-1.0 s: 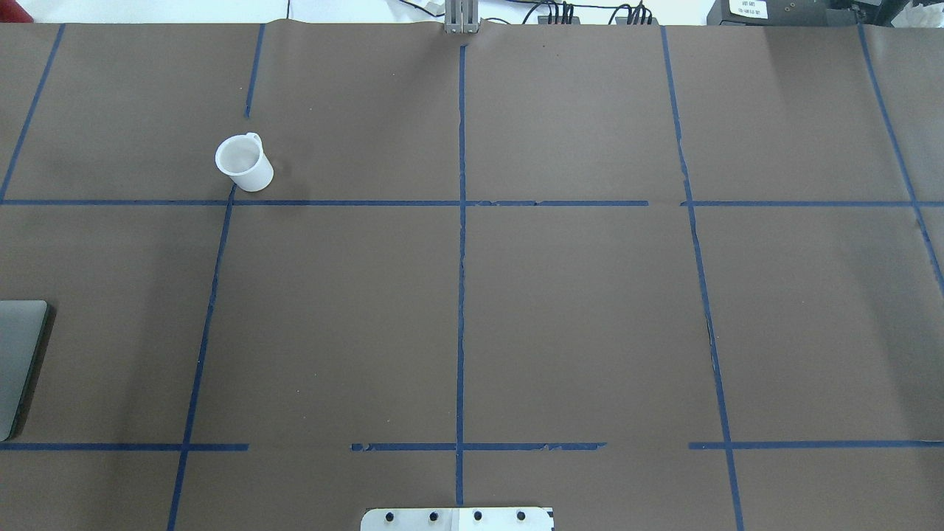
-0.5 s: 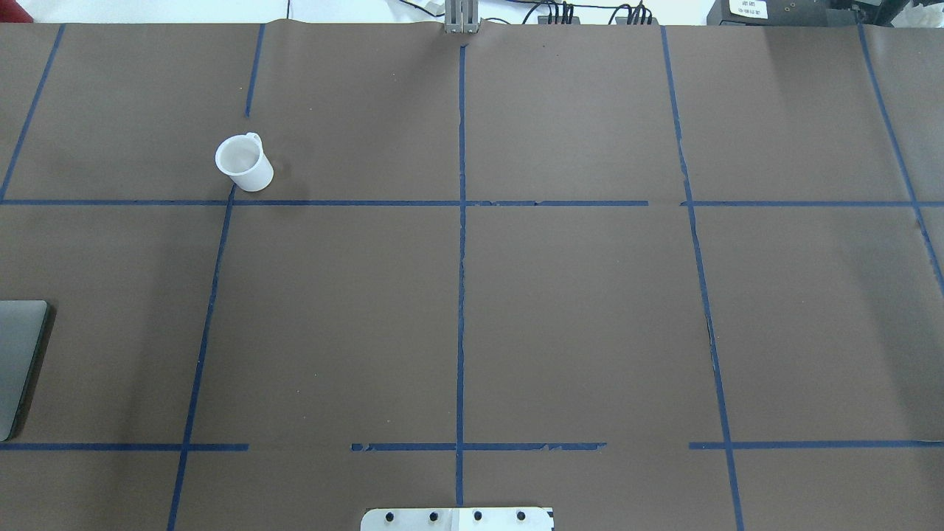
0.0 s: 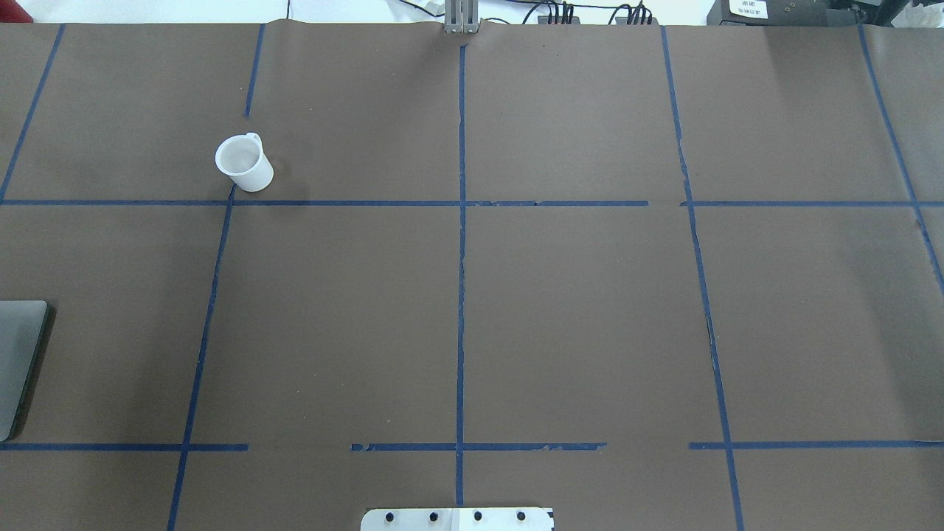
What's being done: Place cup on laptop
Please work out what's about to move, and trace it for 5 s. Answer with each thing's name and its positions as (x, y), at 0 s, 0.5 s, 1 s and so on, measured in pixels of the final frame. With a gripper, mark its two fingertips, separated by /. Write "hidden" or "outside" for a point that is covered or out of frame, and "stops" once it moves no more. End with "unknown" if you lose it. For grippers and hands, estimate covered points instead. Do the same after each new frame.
white cup: (245, 162) (245, 162) (245, 162) (245, 162) (245, 162) (245, 162) (236, 154) (180, 131) (90, 136) hidden hidden
robot's left gripper: outside outside/(31, 164) (130, 103)/(175, 112) (224, 104)/(271, 109) (242, 131)/(287, 134) (247, 143)/(279, 145) (254, 140)/(262, 141) (200, 110)/(208, 110) (61, 142)/(70, 143) outside outside

